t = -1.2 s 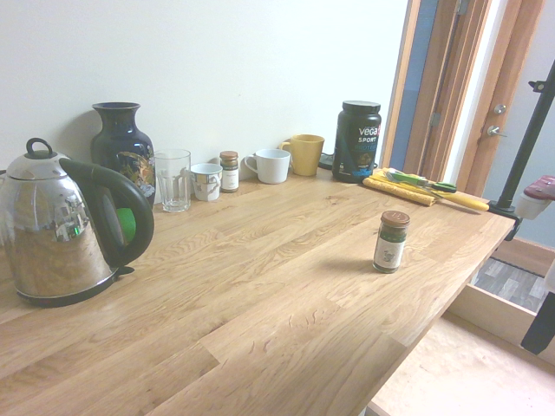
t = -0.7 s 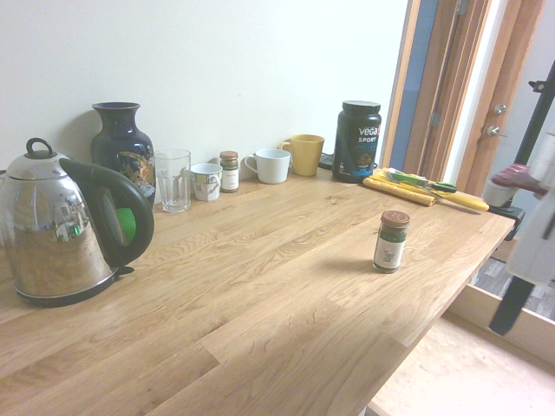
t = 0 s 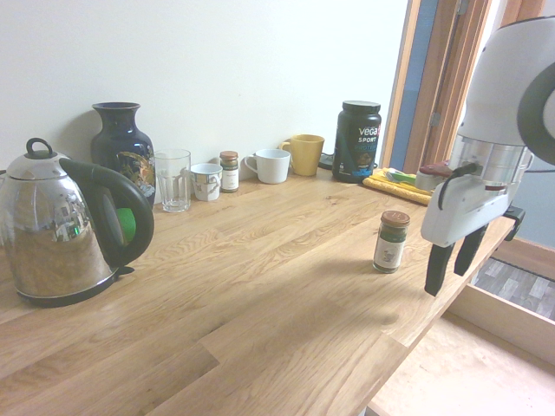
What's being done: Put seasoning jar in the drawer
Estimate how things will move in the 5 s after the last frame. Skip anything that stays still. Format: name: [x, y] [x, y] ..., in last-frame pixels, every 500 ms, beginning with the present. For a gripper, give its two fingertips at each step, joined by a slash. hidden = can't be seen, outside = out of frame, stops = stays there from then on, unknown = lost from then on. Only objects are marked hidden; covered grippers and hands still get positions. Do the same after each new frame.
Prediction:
white robot gripper with black fingers: [431, 293]/[459, 274] [397, 275]/[425, 260] [388, 271]/[409, 259] [392, 271]/[404, 263] [395, 270]/[400, 266] [395, 271]/[405, 264] [394, 273]/[411, 262] [393, 275]/[416, 260] [386, 266]/[413, 250] [374, 260]/[403, 244] [368, 263]/[396, 247]

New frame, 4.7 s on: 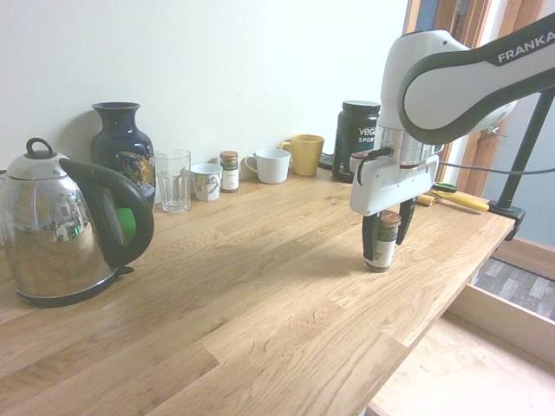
seasoning jar with copper lid: [382, 242] [383, 242] [382, 243] [382, 243] [391, 237] [458, 266] [509, 308] [492, 341] [495, 378] hidden hidden
white robot gripper with black fingers: [369, 259]/[398, 244] [368, 265]/[395, 250] [368, 266]/[391, 253] [370, 266]/[389, 255] [376, 263]/[395, 251] [442, 293]/[456, 280] [493, 335]/[503, 319] [479, 366]/[487, 349] [484, 405]/[491, 386] [493, 414]/[500, 411] [499, 414]/[506, 414]

